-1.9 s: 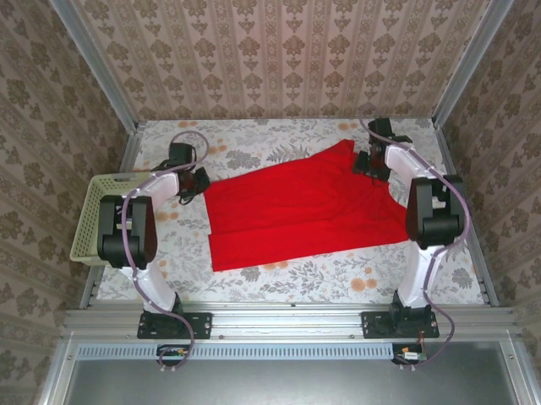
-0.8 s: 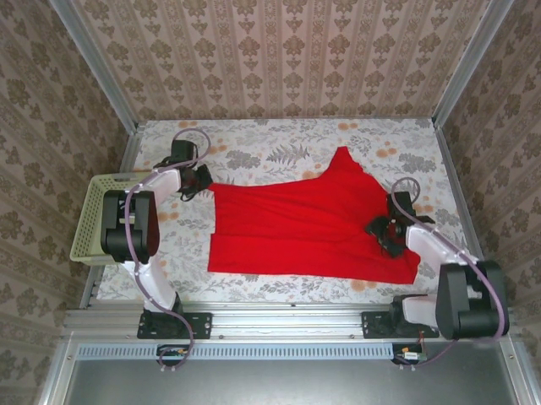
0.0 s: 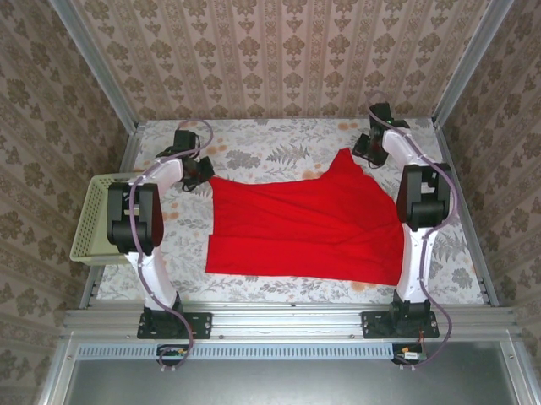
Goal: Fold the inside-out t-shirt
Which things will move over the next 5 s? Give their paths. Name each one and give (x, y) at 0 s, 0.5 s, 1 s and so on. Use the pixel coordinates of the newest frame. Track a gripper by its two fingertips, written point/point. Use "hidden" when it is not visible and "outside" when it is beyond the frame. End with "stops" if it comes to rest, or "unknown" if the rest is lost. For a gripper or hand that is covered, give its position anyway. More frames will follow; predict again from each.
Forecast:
red t-shirt: (311, 227) (311, 227) (311, 227) (305, 224) (296, 221) (294, 221) stops
robot's left gripper: (208, 177)/(208, 177) (207, 178)/(208, 177) (207, 179)/(207, 179) (196, 178)/(197, 177) (196, 176)/(197, 176) (197, 177)/(199, 176) (180, 182)/(196, 175) (237, 210)/(257, 208) (233, 237)/(253, 234) (226, 245)/(246, 240) (226, 245)/(246, 242)
robot's right gripper: (358, 154)/(370, 160) (348, 153)/(361, 157) (348, 157)/(354, 158) (341, 153)/(341, 153) (338, 128)/(339, 128) (315, 130)/(326, 126) (352, 137)/(364, 138) (340, 148)/(352, 149) (338, 153)/(351, 152) (356, 154)/(369, 153) (331, 158)/(353, 154)

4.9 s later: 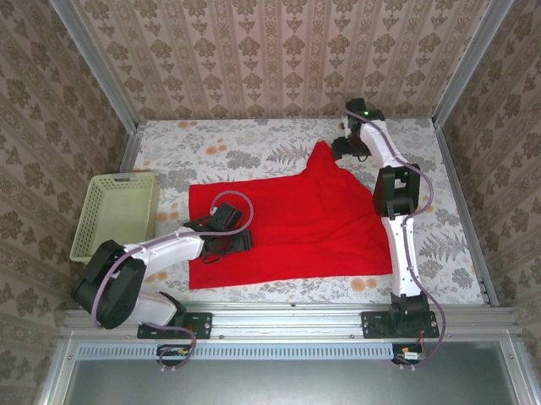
robot's left gripper: (226, 245)/(246, 241) (224, 247)/(245, 244) (220, 250)/(242, 247) (220, 251)/(241, 248) (219, 252)/(240, 249) (216, 254)/(237, 250) (216, 254)/(237, 250) (197, 217)/(219, 207) (185, 195)/(203, 186) (195, 189)/(202, 186) (197, 186)/(197, 186)
robot's right gripper: (338, 157)/(360, 155) (334, 156)/(355, 150) (337, 157)/(358, 151) (331, 155)/(353, 152) (332, 158)/(354, 154) (346, 155)/(366, 152) (354, 149)/(375, 146) (329, 136)/(345, 139) (316, 142)/(331, 144) (320, 149)/(325, 150) (324, 149)/(324, 149)

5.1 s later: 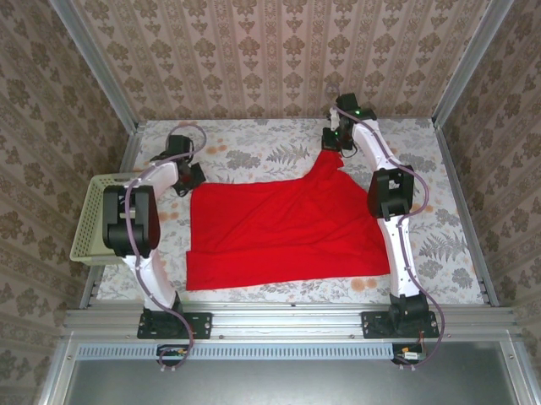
red t-shirt: (289, 228) (287, 227) (287, 227) (287, 226) (290, 233) (294, 241) (296, 246) stops
robot's left gripper: (195, 184)/(195, 183) (190, 182)/(191, 182) (192, 182)/(193, 182) (185, 185)/(185, 185) (187, 219)/(187, 219) (192, 261)/(192, 261) (192, 257)/(192, 256) stops
robot's right gripper: (324, 148)/(325, 148) (324, 137)/(335, 139) (324, 149)/(331, 151) (332, 150)/(332, 151) (353, 192)/(354, 192) (364, 220)/(376, 225) (345, 203)/(360, 208) (338, 202)/(350, 203) (346, 206)/(347, 206) (341, 198)/(347, 198) (343, 206)/(351, 206)

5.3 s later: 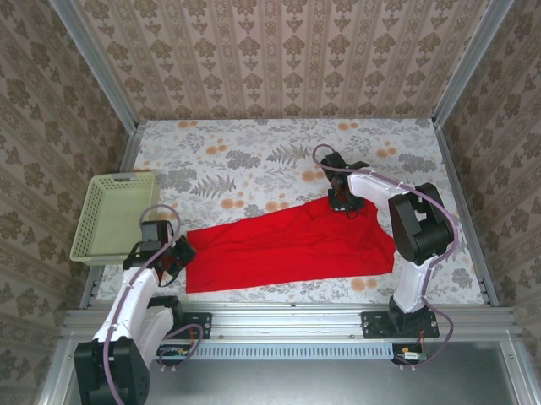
red t-shirt: (296, 246) (296, 246) (296, 246) (296, 246) (296, 246) (296, 246) (296, 246) (296, 246) (296, 246) (295, 245) (293, 236)
robot's left gripper: (192, 253)/(192, 253) (192, 253)/(192, 253) (192, 253)/(192, 252) (192, 251)/(192, 251) (192, 251)/(192, 250) (191, 249)/(192, 249) (191, 247)/(191, 247) (191, 247)/(191, 247) (191, 246)/(192, 246) (192, 246)/(192, 246) (185, 215)/(186, 214)
robot's right gripper: (343, 207)/(350, 207) (342, 218)/(348, 218) (347, 220)/(357, 219) (348, 209)/(360, 209) (351, 214)/(354, 214) (346, 210)/(347, 210) (309, 240)/(320, 236) (318, 225)/(332, 222) (312, 226)/(323, 223) (318, 222)/(319, 221) (345, 155)/(346, 155)

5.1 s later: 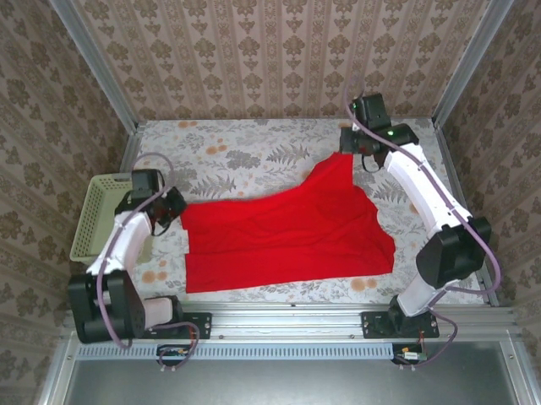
red t-shirt: (292, 234) (290, 222) (288, 218) (292, 231) (293, 239) stops
robot's left gripper: (182, 206)/(182, 206) (183, 181)/(183, 181) (182, 182)/(182, 182) (183, 206)/(183, 206) (183, 238)/(184, 238) (178, 255)/(185, 249) (192, 223)/(206, 216) (197, 228)/(210, 220) (191, 232)/(204, 222) (195, 225)/(210, 216) (190, 230)/(205, 218)
robot's right gripper: (350, 140)/(350, 140) (333, 105)/(334, 105) (328, 106)/(329, 106) (346, 149)/(347, 149) (372, 208)/(373, 208) (376, 234)/(384, 238) (349, 207)/(366, 213) (336, 202)/(349, 207) (359, 193)/(371, 201) (344, 183)/(354, 188) (360, 188)/(367, 193)

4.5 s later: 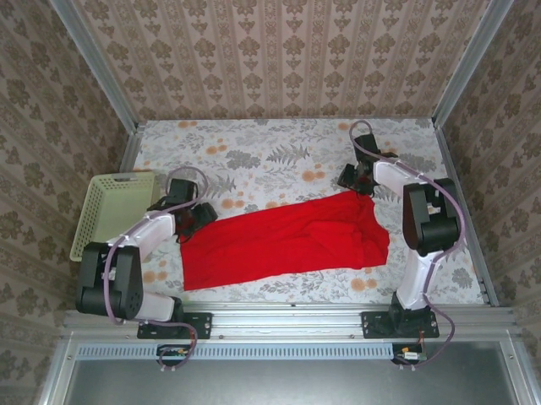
red t-shirt: (291, 240) (291, 238) (293, 236) (293, 236) (295, 235) (311, 227) (305, 228) (285, 236) (276, 239) stops
robot's left gripper: (194, 226)/(210, 216) (190, 230)/(205, 218) (190, 224)/(213, 212) (194, 241)/(217, 230) (193, 241)/(217, 230) (211, 240)/(236, 233) (227, 238)/(247, 234) (230, 242)/(244, 238) (230, 242)/(243, 238) (205, 244)/(223, 237) (245, 208)/(269, 206)
robot's right gripper: (344, 183)/(354, 188) (360, 188)/(367, 193) (363, 185)/(384, 195) (355, 217)/(379, 225) (360, 220)/(361, 221) (381, 196)/(382, 196) (341, 187)/(343, 187) (272, 217)/(273, 217) (253, 223)/(257, 223) (271, 209)/(289, 205) (318, 213)/(337, 213)

